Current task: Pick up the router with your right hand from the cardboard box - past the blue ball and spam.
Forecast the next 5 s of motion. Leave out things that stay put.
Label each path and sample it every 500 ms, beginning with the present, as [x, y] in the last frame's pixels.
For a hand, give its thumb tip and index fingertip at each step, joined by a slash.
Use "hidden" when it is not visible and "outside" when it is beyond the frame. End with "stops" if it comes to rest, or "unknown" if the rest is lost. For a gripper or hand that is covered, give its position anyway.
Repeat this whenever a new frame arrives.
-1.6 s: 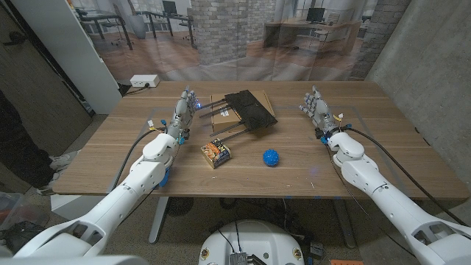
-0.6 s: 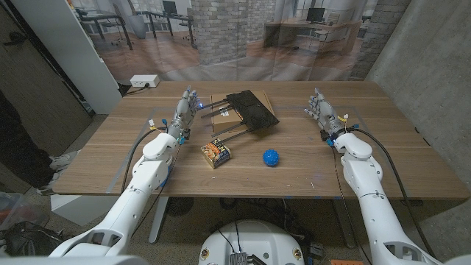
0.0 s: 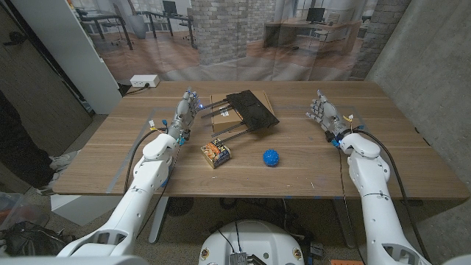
right robot hand: [319, 91]/[312, 100] [321, 93]/[313, 104] [322, 95]/[314, 107] [321, 98]/[311, 110] [318, 100]/[308, 113] [315, 102]/[303, 115] [311, 103]/[299, 118] [307, 106]/[294, 121] [302, 108]/[290, 125] [296, 110]/[283, 128] [290, 113]/[278, 131]

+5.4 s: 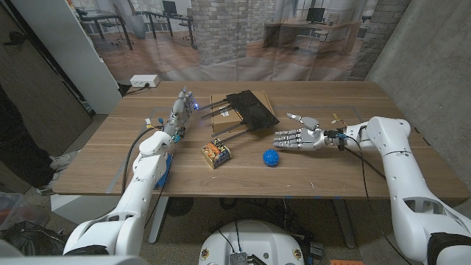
right robot hand: [287, 115]/[274, 133] [283, 116]/[270, 135] [278, 116]/[265, 135] [273, 116]/[259, 134] [269, 114]/[256, 133] [266, 113]/[254, 132] [261, 116]/[253, 131] [257, 120]/[254, 131] [258, 121]/[257, 130] [258, 121]/[261, 130] [259, 117]/[262, 127]

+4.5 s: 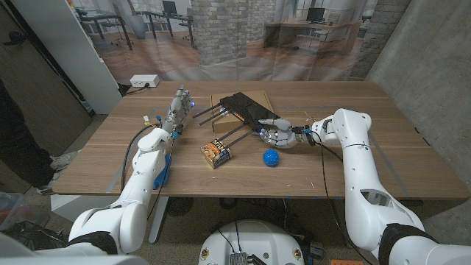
black router with antennas: [247, 113] [248, 110] [249, 108] [251, 103] [254, 97] [256, 91] [257, 86] [258, 80] [259, 74] [260, 70] [262, 66]
right robot hand: [258, 121]/[261, 130] [259, 117]/[262, 127] [260, 114]/[263, 124] [261, 109]/[264, 120] [263, 105]/[265, 116] [264, 100]/[265, 112] [264, 96]/[266, 108] [264, 91]/[266, 104] [265, 87]/[266, 99] [265, 84]/[266, 96] [265, 81]/[265, 93]

